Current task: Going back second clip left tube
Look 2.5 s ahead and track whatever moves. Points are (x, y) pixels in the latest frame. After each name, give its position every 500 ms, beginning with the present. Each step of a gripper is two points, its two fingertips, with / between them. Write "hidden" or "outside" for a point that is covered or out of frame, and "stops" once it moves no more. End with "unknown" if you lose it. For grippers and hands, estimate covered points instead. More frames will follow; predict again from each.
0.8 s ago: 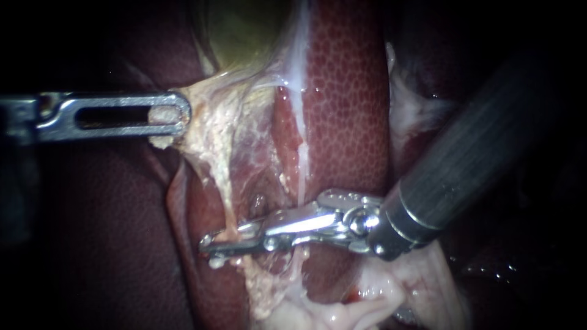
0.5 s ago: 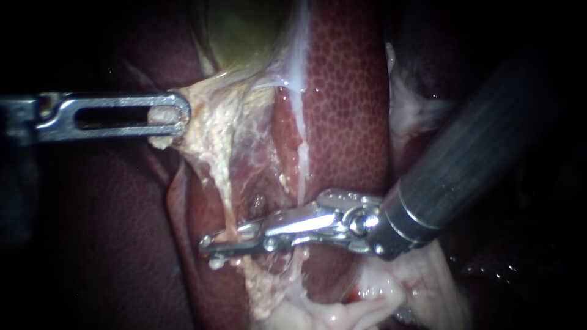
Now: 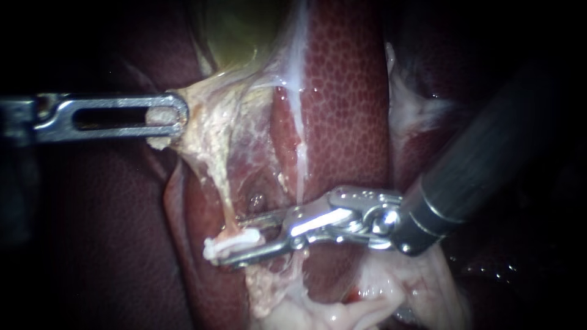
white surgical clip: (232, 244) (234, 247) (236, 250) (237, 250) (247, 250) (259, 248)
gallbladder neck with pale duct: (211, 131) (211, 131) (211, 131) (212, 131) (225, 135) (240, 139)
left gripper: (186, 112)/(182, 120) (186, 112)/(182, 120) (186, 112)/(182, 120) (189, 113)/(185, 121) (203, 117)/(199, 126) (221, 123)/(216, 131)
right gripper: (220, 228)/(219, 264) (271, 195)/(271, 239) (322, 162)/(322, 214) (338, 157)/(341, 212) (347, 154)/(350, 211) (349, 155)/(352, 211)

